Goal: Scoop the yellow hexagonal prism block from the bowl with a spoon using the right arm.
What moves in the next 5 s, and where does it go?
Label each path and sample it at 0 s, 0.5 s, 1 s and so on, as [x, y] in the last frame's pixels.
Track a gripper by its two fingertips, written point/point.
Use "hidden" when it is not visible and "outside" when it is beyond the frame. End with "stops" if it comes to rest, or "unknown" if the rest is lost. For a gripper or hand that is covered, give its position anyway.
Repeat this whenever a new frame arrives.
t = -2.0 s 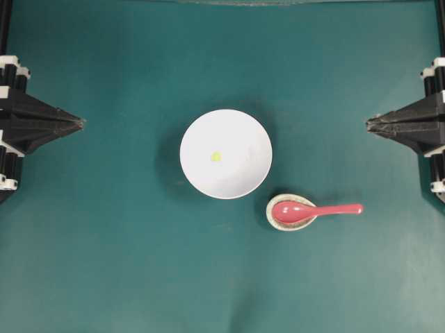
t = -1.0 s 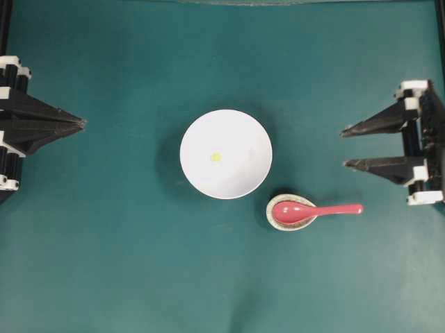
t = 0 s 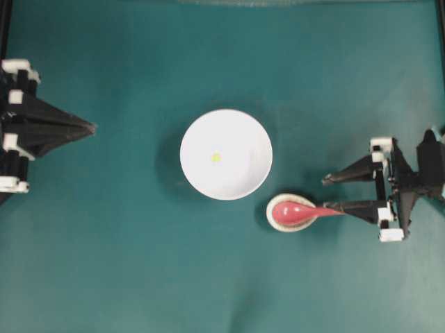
red spoon: [313, 212] [313, 212] [313, 212] [313, 212] [313, 212] [313, 211] [312, 208] [304, 190] [290, 162] [273, 153] [255, 154]
robot's left gripper: [90, 127]/[89, 134] [90, 127]/[90, 134] [91, 127]/[90, 134] [91, 127]/[90, 134] [90, 127]/[90, 134] [90, 127]/[90, 134] [87, 123]/[86, 130] [86, 111]/[86, 118] [89, 118]/[88, 125] stops
robot's right gripper: [333, 213]/[329, 172] [328, 226]/[324, 186] [330, 228]/[326, 189] [330, 227]/[327, 188] [330, 228]/[327, 189] [329, 220]/[327, 197] [329, 222]/[327, 198] [325, 206]/[324, 182] [307, 175]/[307, 151] [289, 161]/[291, 138] [266, 162]/[266, 139]

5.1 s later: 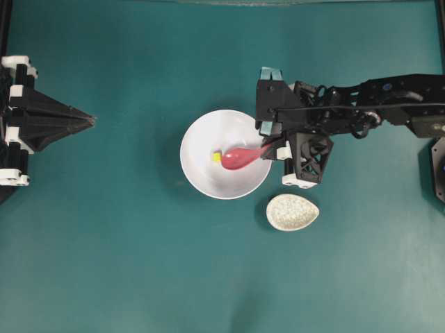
red spoon: [250, 154] [242, 151] [234, 149] [227, 147] [225, 144] [231, 142] [240, 144] [261, 154] [265, 156] [260, 154] [256, 153]
yellow hexagonal block: [216, 157] [209, 155] [203, 154] [197, 151] [193, 147] [209, 151] [235, 160] stops
robot's right gripper: [265, 161]/[265, 139] [260, 161]/[261, 139] [247, 157]/[249, 134] [241, 156]/[243, 133] [239, 154]/[242, 131] [244, 149]/[247, 126] [257, 152]/[259, 129] [284, 164]/[288, 142] [287, 160]/[293, 138] [275, 157]/[281, 134] [267, 155]/[273, 133]

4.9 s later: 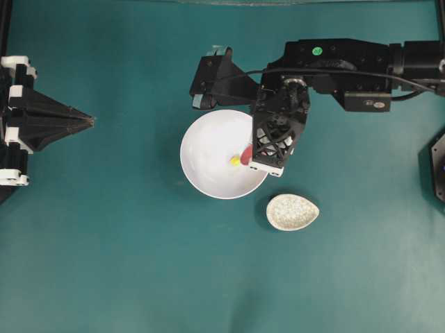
red spoon: [257, 153] [253, 153] [247, 154] [230, 154] [215, 149] [216, 149] [218, 148] [220, 147] [221, 146] [230, 136] [235, 134]
yellow hexagonal block: [235, 160] [231, 160] [225, 160] [209, 156] [192, 152] [191, 151] [192, 150] [194, 148] [197, 145] [202, 135] [206, 134]
white bowl: [226, 154] [226, 154] [226, 154] [225, 154] [220, 151] [218, 150] [218, 150] [221, 152] [225, 155] stops
robot's right gripper: [268, 155]/[274, 133] [266, 156]/[272, 134] [257, 159]/[262, 138] [238, 156]/[244, 135] [223, 153]/[228, 131] [221, 153]/[227, 131] [228, 154]/[234, 132] [232, 153]/[239, 132] [236, 156]/[241, 134] [247, 149]/[249, 124] [250, 149]/[252, 122]

